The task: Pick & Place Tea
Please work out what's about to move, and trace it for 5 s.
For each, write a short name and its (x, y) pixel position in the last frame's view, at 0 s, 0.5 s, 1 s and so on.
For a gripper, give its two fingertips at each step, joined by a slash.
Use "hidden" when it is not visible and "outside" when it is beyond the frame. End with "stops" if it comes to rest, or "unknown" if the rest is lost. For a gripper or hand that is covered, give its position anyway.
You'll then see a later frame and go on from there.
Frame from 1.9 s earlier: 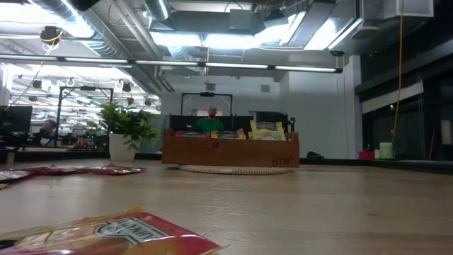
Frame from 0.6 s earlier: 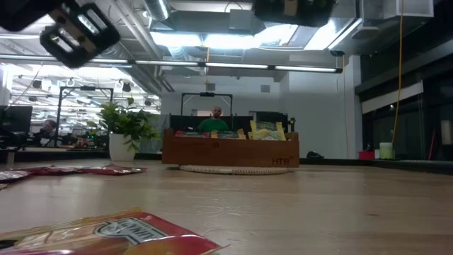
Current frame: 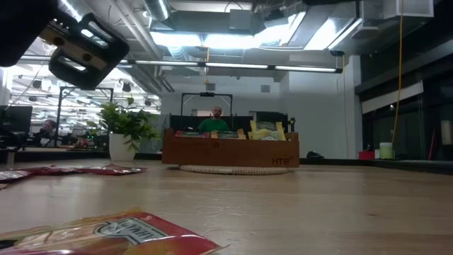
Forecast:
orange and red tea packet: (106, 239) (106, 239) (106, 239) (106, 239) (106, 239) (106, 239) (107, 234) (108, 226) (110, 225) (113, 224) (114, 224)
robot's right gripper: outside outside outside outside outside outside outside outside outside/(343, 77) (197, 122)/(295, 194) (127, 178)/(248, 250)

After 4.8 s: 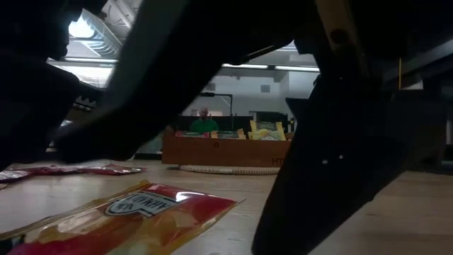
orange and red tea packet: (115, 224) (114, 225) (112, 215) (104, 165) hidden hidden hidden hidden hidden hidden (202, 5)
robot's right gripper: (129, 172)/(255, 249) (124, 179)/(199, 223) (161, 201)/(165, 204) (156, 188)/(159, 190) (181, 57)/(182, 58) outside outside outside outside outside outside

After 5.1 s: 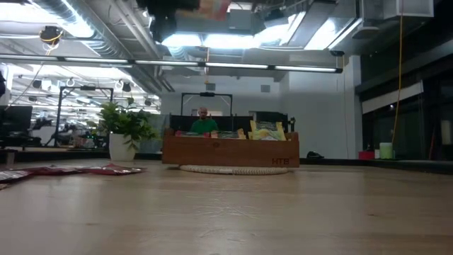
orange and red tea packet: (202, 5) (215, 38) (223, 70) (224, 92) (224, 105) (224, 112) (224, 119) (230, 131) stops
robot's left gripper: (197, 7)/(197, 7) (205, 47)/(205, 47) (223, 61)/(223, 61) (216, 94)/(216, 94) (218, 103)/(218, 103) (217, 112)/(217, 112) (219, 113)/(219, 113) (220, 113)/(219, 113) (219, 113)/(218, 112) (223, 100)/(223, 100) (248, 30)/(248, 29)

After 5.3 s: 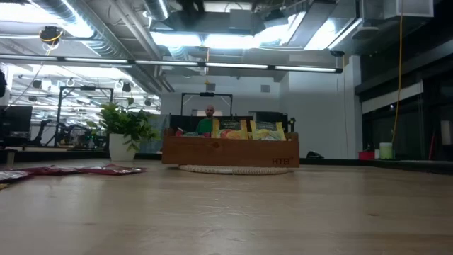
robot's left gripper: outside outside outside outside outside outside outside outside outside (122, 38)/(121, 35) (106, 52)/(104, 50)
robot's right gripper: outside outside outside outside/(173, 2) (148, 34)/(148, 35) (147, 55)/(147, 55) (146, 53)/(146, 54) (145, 51)/(145, 52) (144, 49)/(144, 50) (151, 72)/(152, 72) (155, 114)/(155, 114)

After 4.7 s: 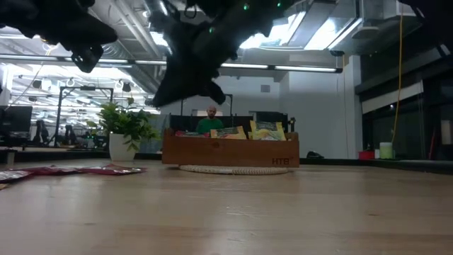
red tea packet: (112, 170) (112, 170) (112, 170) (112, 170) (111, 170) (105, 169) (105, 169) (105, 169) (105, 168) (108, 165) (151, 108)
robot's left gripper: (117, 38)/(116, 35) (98, 84)/(97, 83) (87, 120)/(86, 120) (85, 143)/(85, 142) (82, 171)/(82, 171) (85, 176)/(85, 176) (86, 176)/(86, 176) (90, 172)/(90, 172) (90, 172)/(90, 172) (79, 158)/(79, 157) (98, 33)/(97, 31)
robot's right gripper: (154, 104)/(155, 104) (155, 114)/(155, 114) (146, 108)/(146, 108) (148, 109)/(148, 109) (148, 109)/(148, 110) (156, 117)/(161, 120) (150, 121)/(180, 141) (131, 142)/(161, 163) (130, 151)/(148, 164) (135, 153)/(136, 153) (162, 86)/(162, 86)

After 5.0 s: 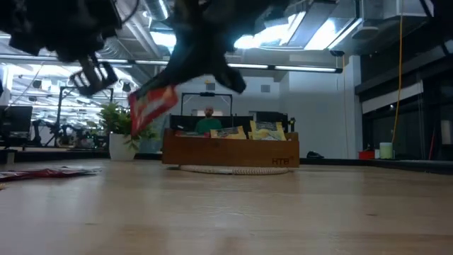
red tea packet: (151, 108) (139, 23) (143, 21) (147, 20) (146, 18) (143, 17) (141, 17) (146, 29) (164, 67) (183, 102) (189, 121)
robot's left gripper: (98, 33)/(97, 31) outside outside (136, 7)/outside (147, 8)/outside (143, 11)/outside (140, 17)/(133, 6) (126, 19)/(126, 19) (165, 62)/(165, 62) (176, 95)/(176, 95) (183, 117)/(183, 117)
robot's right gripper: (162, 86)/(162, 86) (156, 14)/(156, 14) (160, 7)/(160, 7) (159, 7)/(159, 7) (159, 5)/(159, 5) (157, 2)/(157, 2) outside outside outside outside outside

